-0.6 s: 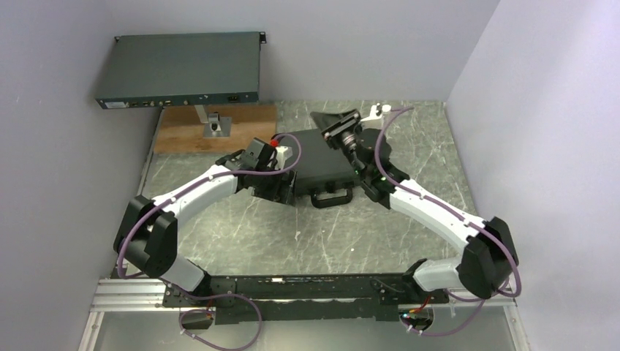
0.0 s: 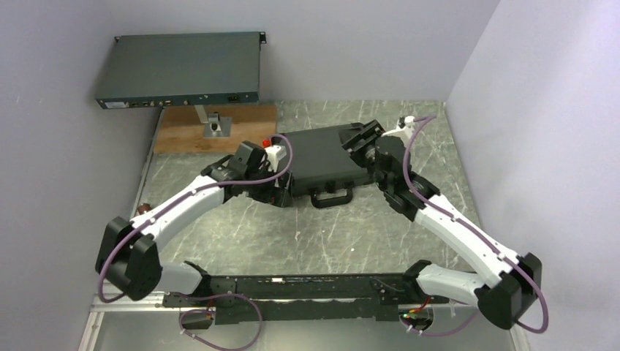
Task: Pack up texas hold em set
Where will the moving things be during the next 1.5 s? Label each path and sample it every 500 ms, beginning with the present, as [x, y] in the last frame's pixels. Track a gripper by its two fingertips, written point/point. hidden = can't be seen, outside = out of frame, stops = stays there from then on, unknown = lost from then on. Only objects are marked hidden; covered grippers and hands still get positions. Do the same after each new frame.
robot's left gripper: [270, 197]/[292, 204] [255, 192]/[278, 203] [232, 197]/[258, 207] [216, 207]/[242, 216]
robot's right gripper: [339, 130]/[349, 141] [380, 158]/[400, 175] [402, 181]/[422, 200] [406, 189]/[426, 207]

